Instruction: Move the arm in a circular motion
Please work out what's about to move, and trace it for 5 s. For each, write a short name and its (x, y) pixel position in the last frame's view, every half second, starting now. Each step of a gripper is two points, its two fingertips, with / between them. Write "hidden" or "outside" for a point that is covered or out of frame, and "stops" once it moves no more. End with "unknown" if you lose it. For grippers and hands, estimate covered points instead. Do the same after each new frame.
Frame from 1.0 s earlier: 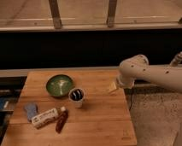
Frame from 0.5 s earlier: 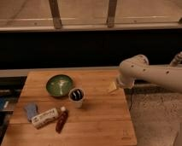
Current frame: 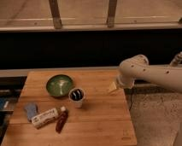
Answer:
robot's right gripper: (108, 92)/(126, 87) (108, 92)/(126, 87) (108, 92)/(126, 87) (109, 88)/(127, 83) (99, 76)/(115, 70) (82, 73)/(97, 64) (73, 86)/(88, 73) (86, 96)/(102, 83) (105, 91)/(122, 82) (106, 78)/(122, 70) (88, 75)/(103, 65)

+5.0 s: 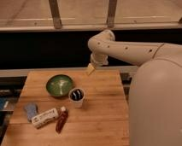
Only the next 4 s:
robot's right gripper: (88, 75)/(103, 65) (74, 86)/(89, 72) (77, 105)/(93, 89) (88, 106)/(105, 93) (96, 89)/(112, 79) (90, 74)/(105, 64) (83, 76)/(96, 64) (79, 92)/(91, 76) (84, 107)/(98, 89)

